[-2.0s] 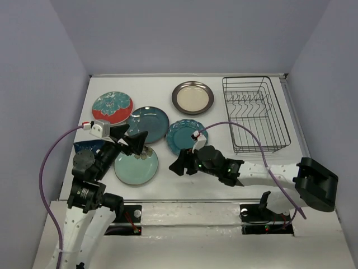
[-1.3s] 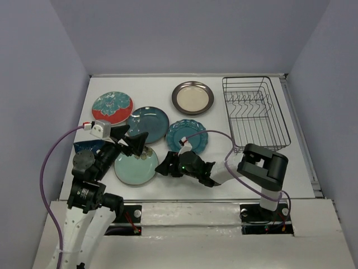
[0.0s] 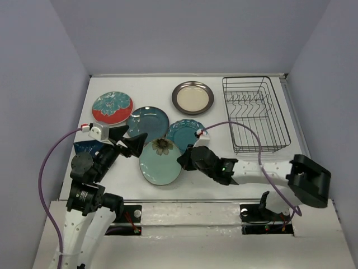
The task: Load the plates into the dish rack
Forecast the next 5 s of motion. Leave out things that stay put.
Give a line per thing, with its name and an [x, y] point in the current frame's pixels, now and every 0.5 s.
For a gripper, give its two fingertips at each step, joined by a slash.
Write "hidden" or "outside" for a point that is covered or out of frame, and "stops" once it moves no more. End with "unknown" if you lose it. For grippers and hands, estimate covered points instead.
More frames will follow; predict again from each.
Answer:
mint green flower plate: [161, 162] [239, 81] [281, 81] [274, 79] [275, 82] [270, 91] [269, 98] stops
robot's left gripper: [128, 125]/[146, 132] [127, 126]/[145, 133] [132, 130]/[149, 140] [132, 132]/[149, 142] [133, 132]/[149, 142] [133, 133]/[149, 143] [132, 132]/[149, 142] [132, 131]/[149, 139] [133, 132]/[150, 139] [136, 133]/[152, 142] [136, 133]/[153, 142]
robot's right gripper: [178, 158]/[178, 158] [256, 87]/[256, 87] [294, 80]/[294, 80] [289, 77]/[289, 77] [290, 78]/[290, 78] [284, 87]/[284, 87] [278, 83]/[292, 85] [206, 101]/[217, 104] [199, 145]/[206, 151] [199, 147]/[203, 153] [198, 147]/[198, 148]

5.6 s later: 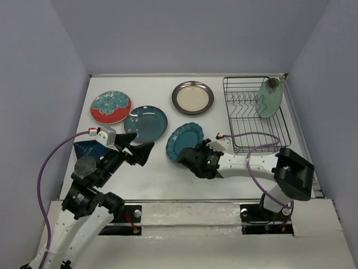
teal scalloped plate: [185, 142] [191, 136] [218, 94] [248, 77] [268, 79] [268, 89] [265, 99] stops
robot's left gripper: [137, 133]/[153, 141] [137, 133]/[153, 141] [136, 133]/[153, 141] [137, 133]/[153, 141] [137, 133]/[154, 141] [137, 133]/[154, 141] [137, 133]/[154, 141] [138, 132]/[155, 140] [126, 128]/[145, 131] stops
robot's right gripper: [199, 144]/[199, 145] [200, 130]/[200, 130] [224, 93]/[224, 93] [286, 55]/[287, 55] [284, 67]/[285, 67] [281, 76]/[281, 76] [273, 87]/[273, 87] [267, 78]/[283, 80] [192, 102]/[204, 104] [164, 128]/[172, 133] [158, 125]/[159, 126]

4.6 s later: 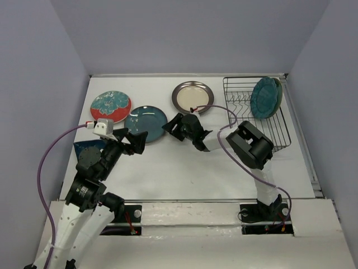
smooth dark teal plate: [146, 124] [148, 125] [168, 121] [221, 100] [260, 87] [257, 95] stops
robot's left gripper: [128, 128]/[147, 131] [129, 128]/[147, 132] [129, 128]/[147, 132] [129, 128]/[147, 133] [131, 129]/[149, 134] [131, 129]/[149, 134] [136, 128]/[153, 133] [154, 124]/[168, 121] [165, 109]/[175, 102] [173, 102]/[179, 98] [178, 99]/[179, 98]
robot's right gripper: [163, 127]/[170, 132] [159, 126]/[159, 126] [179, 127]/[179, 127] [258, 69]/[258, 69] [272, 72]/[273, 71] [267, 85]/[267, 85] [258, 89]/[269, 89] [257, 75]/[275, 80] [232, 114]/[245, 116] [228, 119]/[240, 120] [226, 121]/[237, 122]

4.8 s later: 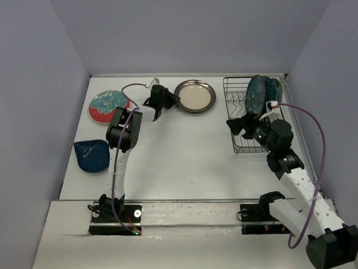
cream plate with metallic rim: [195, 96] [192, 108] [190, 120] [193, 126] [194, 130] [233, 82] [249, 90] [251, 87] [250, 91] [249, 94] [248, 96]
robot's left gripper: [179, 98]/[179, 98] [167, 103]/[167, 102] [167, 117]/[168, 116] [172, 122]/[172, 121] [168, 123]/[177, 121] [137, 115]/[154, 119] [137, 123]/[155, 127] [137, 123]/[154, 127] [136, 123]/[154, 126] [136, 123]/[154, 126] [132, 121]/[150, 123]
robot's right gripper: [226, 121]/[238, 122] [222, 120]/[233, 121] [211, 121]/[222, 123] [207, 122]/[217, 125] [207, 125]/[207, 125] [247, 78]/[248, 78] [260, 78]/[261, 78] [263, 74]/[264, 74] [258, 81]/[260, 81] [252, 88]/[263, 87] [231, 74]/[247, 75]

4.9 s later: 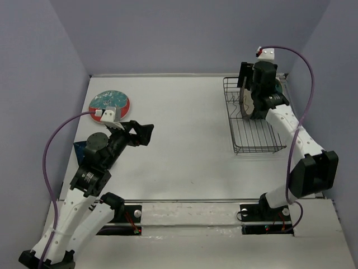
navy leaf-shaped plate: [91, 155] [93, 155] [94, 155] [95, 155] [95, 155] [97, 155] [105, 158] [158, 151] [163, 153] [166, 155] hidden
robot's left gripper: [134, 122]/[152, 124] [113, 120]/[133, 116] [103, 134]/[116, 124] [79, 155]/[88, 139] [82, 144]/[94, 128] [92, 130]/[107, 118] [92, 129]/[109, 119] [111, 123]/[127, 118] [115, 124]/[132, 121] [124, 126]/[141, 126] [129, 127]/[145, 129]
robot's right gripper: [242, 76]/[260, 77] [160, 119]/[167, 119] [148, 140]/[155, 139] [145, 143]/[152, 141] [115, 150]/[122, 149] [103, 157]/[110, 155] [117, 156]/[118, 156] [172, 154]/[173, 154] [180, 153]/[185, 152] [176, 153]/[178, 153] [189, 134]/[189, 134]

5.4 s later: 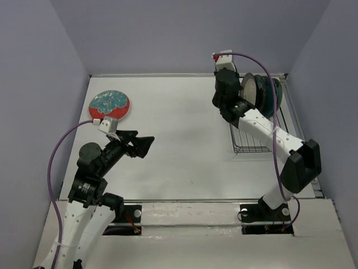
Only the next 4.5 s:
navy leaf-shaped plate: hidden [244, 74] [245, 93] [243, 99] stops
red and teal floral plate: [109, 106] [109, 106] [109, 106] [109, 106] [109, 106] [109, 106] [109, 106] [109, 106] [112, 104] [117, 100]
robot's left gripper: [138, 131]/[153, 136] [143, 136]/[158, 143] [144, 138]/[159, 145] [144, 137]/[160, 144] [144, 137]/[160, 141] [143, 136]/[159, 136] [128, 124]/[140, 113] [102, 134]/[107, 119] [101, 123]/[104, 111] [107, 110]/[107, 110]
robot's right gripper: [237, 73]/[237, 73] [245, 65]/[245, 65] [248, 82]/[249, 82] [246, 92]/[246, 92] [240, 99]/[250, 100] [230, 85]/[247, 88] [205, 122]/[210, 121] [198, 133]/[204, 131] [197, 139]/[202, 137] [193, 139]/[203, 136]

